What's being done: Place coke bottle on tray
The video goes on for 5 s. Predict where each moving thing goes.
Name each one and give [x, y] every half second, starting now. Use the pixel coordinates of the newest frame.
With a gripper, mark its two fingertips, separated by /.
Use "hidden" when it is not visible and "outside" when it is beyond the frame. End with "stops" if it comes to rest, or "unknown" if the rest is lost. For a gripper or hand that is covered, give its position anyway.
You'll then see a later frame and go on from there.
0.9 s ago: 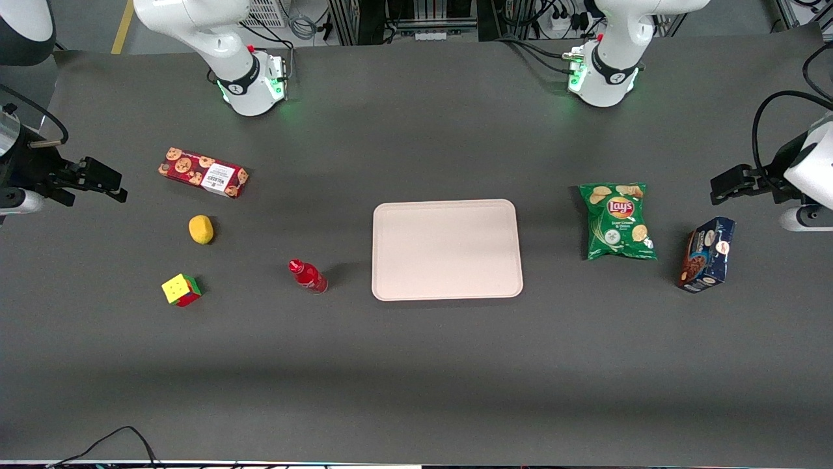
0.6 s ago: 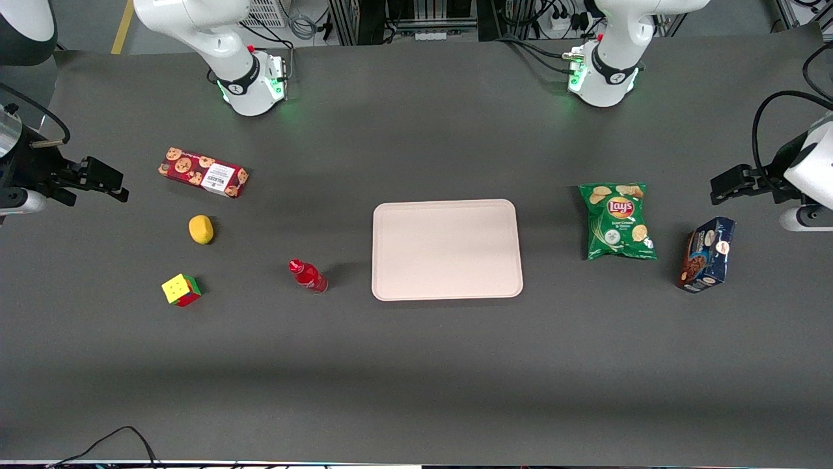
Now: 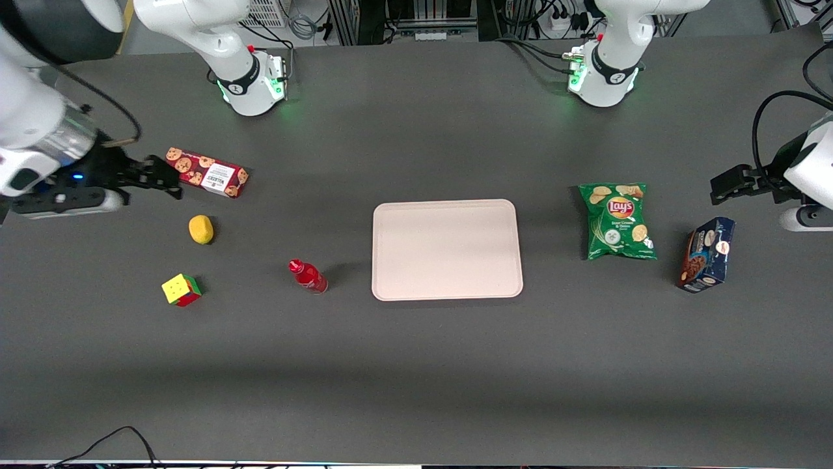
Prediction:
red coke bottle: [308, 276] [308, 276] [308, 276] [308, 276] [308, 276] [308, 276] [309, 276] [325, 259] [341, 243] [360, 229] [391, 245]
gripper: [131, 200]/[179, 195] [228, 215]/[273, 211] [268, 253]/[309, 248] [276, 265]/[315, 261] [280, 269]/[318, 265] [286, 270]/[315, 266] [294, 270]/[307, 268] [284, 263]/[298, 262] [275, 232]/[291, 230] [345, 210]/[360, 211] [384, 240]/[399, 241]

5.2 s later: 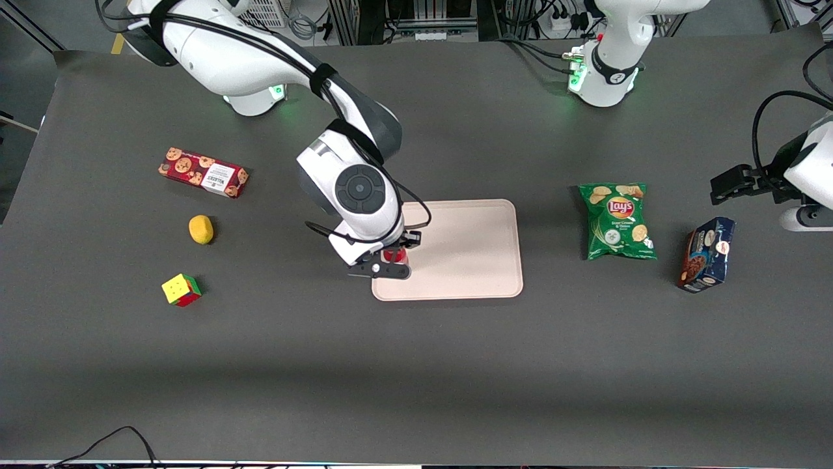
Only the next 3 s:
gripper: [388, 246]/[401, 247] [388, 246]/[401, 247] [382, 246]/[408, 248] [354, 251]/[395, 257] [244, 249]/[290, 255] [140, 231]/[184, 235] unknown

